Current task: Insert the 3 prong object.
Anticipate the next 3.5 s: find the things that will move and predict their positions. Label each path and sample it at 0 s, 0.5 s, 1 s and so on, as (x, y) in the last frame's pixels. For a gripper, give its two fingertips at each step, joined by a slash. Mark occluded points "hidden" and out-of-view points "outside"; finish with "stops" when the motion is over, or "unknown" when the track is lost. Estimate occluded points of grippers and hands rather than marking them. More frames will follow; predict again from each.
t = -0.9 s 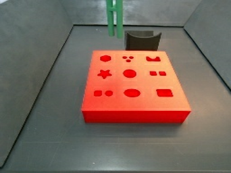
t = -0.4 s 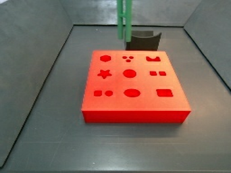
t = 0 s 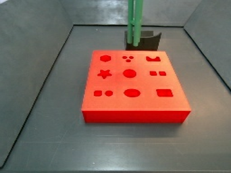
green three-prong peg: (135, 19) (135, 23) (133, 27) (132, 29) (132, 29) (132, 31) (131, 33) (131, 34)
gripper: outside (143, 2)/outside (141, 15)/(127, 11) (139, 18)/(126, 14) (140, 17)/(127, 14) (139, 19)/(126, 16) (137, 19)/(124, 16) (139, 35)/(127, 31)

